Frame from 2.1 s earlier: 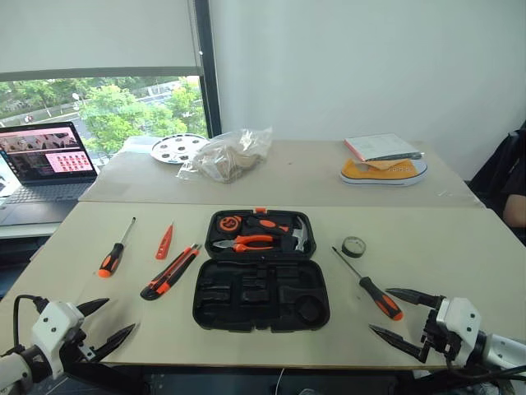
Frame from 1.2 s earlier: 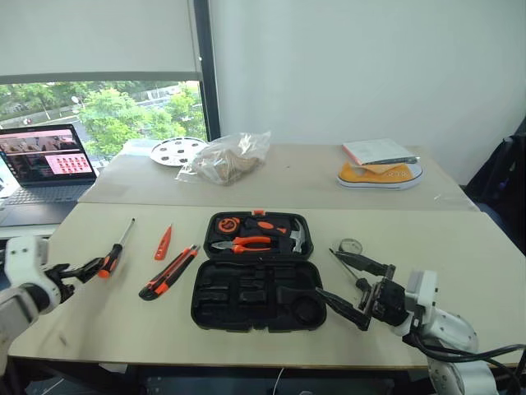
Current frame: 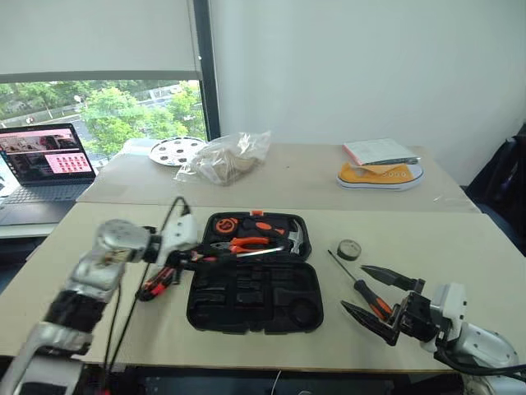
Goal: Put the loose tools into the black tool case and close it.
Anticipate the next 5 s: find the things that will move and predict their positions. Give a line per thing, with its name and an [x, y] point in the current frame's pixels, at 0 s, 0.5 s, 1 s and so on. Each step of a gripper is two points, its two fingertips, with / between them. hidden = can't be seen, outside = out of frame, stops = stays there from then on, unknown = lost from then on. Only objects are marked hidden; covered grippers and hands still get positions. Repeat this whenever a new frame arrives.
black and orange screwdriver: [233, 256] [245, 270] [251, 267] [253, 267] [254, 266] [254, 266] [248, 266] [248, 266] [247, 266] stops
black and orange screwdriver: [367, 290] [370, 291] [374, 294] [374, 294] [374, 294] [374, 294] [374, 294] [372, 293] [368, 289] [332, 275] [274, 266]
orange voltage tester pen: hidden hidden hidden hidden [169, 242] [169, 242] [164, 244] [164, 244] [162, 245] [157, 245] [156, 245]
orange and black utility knife: [166, 275] [169, 274] [175, 272] [176, 272] [177, 272] [176, 273] [169, 276] [169, 276] [168, 276] [164, 277] [163, 278]
black tool case: [255, 275] [258, 274] [263, 271] [265, 270] [266, 270] [266, 269] [262, 270] [262, 269] [262, 270] [258, 270] [257, 269]
left gripper: [226, 250]/[228, 260] [233, 265]/[230, 276] [239, 262]/[236, 273] [244, 262]/[242, 270] [249, 261]/[248, 267] [242, 261]/[243, 270] [173, 264]/[186, 297] [175, 274]/[187, 311] [190, 265]/[202, 304] [185, 268]/[199, 305] [170, 276]/[188, 308]
right gripper: [361, 267]/[341, 301] [359, 271]/[338, 305] [359, 272]/[337, 306] [357, 274]/[336, 308] [355, 276]/[334, 311] [363, 282]/[341, 314] [417, 306]/[389, 331] [403, 278]/[382, 298] [381, 289]/[372, 302] [344, 274]/[341, 289] [288, 259]/[287, 273]

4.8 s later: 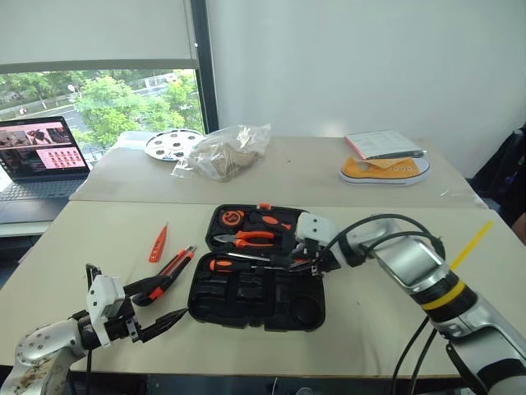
black and orange screwdriver: [275, 261] [271, 276] [270, 280] [270, 279] [265, 281] [268, 280] [271, 279] [272, 278] stops
orange voltage tester pen: [157, 245] [154, 246] [154, 246] [154, 246] [154, 246] [155, 245] [157, 244] [158, 244] [158, 244] [188, 232] [223, 271]
left gripper: [171, 276]/[188, 309] [169, 277]/[187, 308] [168, 274]/[188, 304] [168, 272]/[188, 302] [167, 276]/[185, 306] [156, 263]/[169, 281] [146, 249]/[153, 256] [161, 243]/[165, 246] [165, 242]/[169, 246] [181, 231]/[187, 238] [215, 267]/[216, 278]
right gripper: [289, 255]/[288, 268] [287, 267]/[284, 281] [280, 263]/[281, 288] [271, 269]/[269, 275] [263, 276]/[261, 281] [288, 260]/[281, 277] [314, 244]/[301, 274] [322, 238]/[307, 273] [322, 241]/[307, 276] [335, 250]/[323, 284] [341, 256]/[327, 294]

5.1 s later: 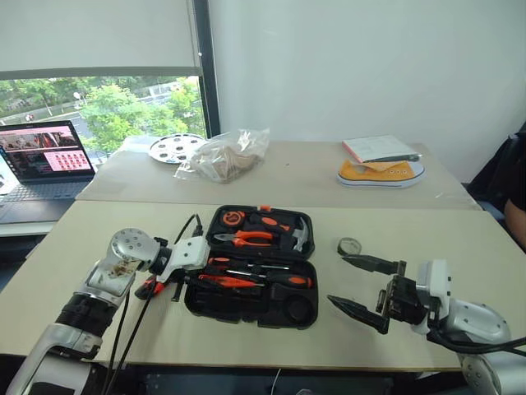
orange and black utility knife: [166, 272] [166, 272] [166, 272] [166, 272] [166, 272] [166, 272] [167, 272] [168, 272] [178, 279] [214, 292] [234, 300]
left gripper: [222, 277]/[222, 289] [228, 273]/[225, 285] [227, 273]/[224, 285] [232, 263]/[231, 270] [237, 268]/[235, 273] [221, 273]/[224, 280] [181, 266]/[193, 279] [140, 260]/[163, 278] [168, 271]/[186, 287] [205, 287]/[213, 303] [226, 296]/[226, 313]
right gripper: [341, 258]/[327, 295] [340, 258]/[325, 296] [339, 258]/[325, 296] [339, 257]/[325, 296] [337, 258]/[323, 296] [335, 257]/[322, 295] [331, 254]/[318, 293] [326, 252]/[315, 291] [327, 252]/[315, 291] [335, 260]/[323, 300] [341, 262]/[327, 303]

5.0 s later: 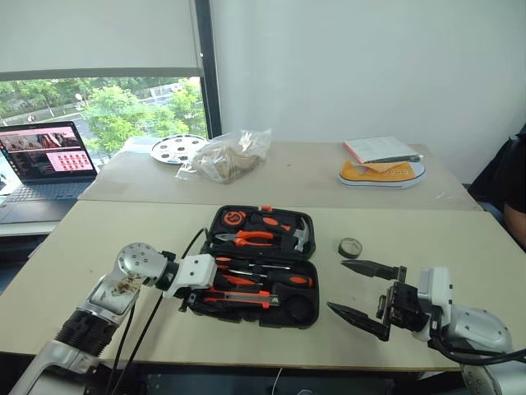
roll of black tape: [350, 249] [350, 249] [350, 249] [350, 249] [350, 249] [350, 249] [340, 253] [324, 259] [308, 265] [303, 303] [302, 310]
left gripper: [226, 295]/[226, 313] [227, 292]/[224, 306] [232, 284]/[231, 289] [238, 294]/[236, 299] [235, 295]/[234, 302] [188, 260]/[196, 282] [179, 263]/[190, 298] [192, 266]/[201, 303] [205, 269]/[212, 309] [207, 274]/[211, 315] [203, 272]/[208, 312]
right gripper: [341, 262]/[326, 303] [340, 259]/[326, 298] [339, 257]/[326, 295] [336, 258]/[323, 296] [340, 260]/[326, 297] [398, 284]/[375, 314] [378, 278]/[360, 302] [344, 274]/[334, 291] [310, 269]/[307, 280] [301, 306]/[296, 319] [296, 300]/[301, 322]

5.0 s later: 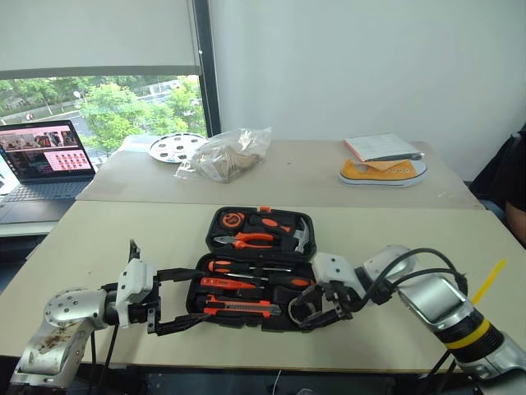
orange and black utility knife: [238, 308] [238, 308] [239, 312] [243, 318] [243, 318] [243, 318] [244, 308] [246, 315] hidden hidden hidden
roll of black tape: [302, 310] [303, 311] [303, 314] [309, 318] [309, 318] [309, 318] [308, 305] [310, 307] hidden hidden hidden
black tool case: [256, 272] [256, 272] [256, 274] [260, 278] [260, 278] [260, 278] [259, 267] [258, 263] [268, 306] [271, 309] [267, 298]
left gripper: [205, 273]/[210, 315] [164, 249]/[178, 260] [198, 258]/[200, 261] [203, 259]/[204, 264] [202, 241]/[203, 244] [216, 246]/[216, 250] [210, 239]/[210, 243] [195, 244]/[196, 248] [192, 294]/[194, 315] [194, 267]/[195, 272] [206, 273]/[206, 277]
right gripper: [294, 303]/[299, 326] [328, 255]/[325, 266] [313, 260]/[313, 263] [314, 260]/[314, 264] [316, 246]/[316, 250] [306, 248]/[306, 252] [308, 238]/[308, 242] [313, 237]/[313, 241] [326, 263]/[330, 292] [352, 314]/[352, 320] [323, 328]/[322, 332]

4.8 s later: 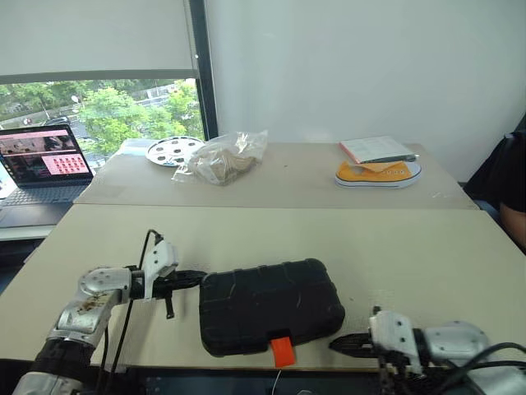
black tool case: [270, 308] [264, 284] [262, 274] [261, 273] [260, 274] [257, 274] stops
left gripper: [206, 273]/[206, 277] [206, 272]/[206, 276] [234, 260]/[234, 264] [256, 253]/[256, 256] [258, 253]/[258, 256] [256, 253]/[256, 256] stops
right gripper: [330, 344]/[330, 347] [312, 303]/[311, 308] [312, 301]/[312, 305] [311, 301]/[311, 305] [311, 300]/[311, 303] [312, 306]/[312, 309] [292, 300]/[292, 303] [289, 294]/[289, 297] [300, 292]/[300, 295] [309, 300]/[309, 303] [298, 297]/[298, 300]

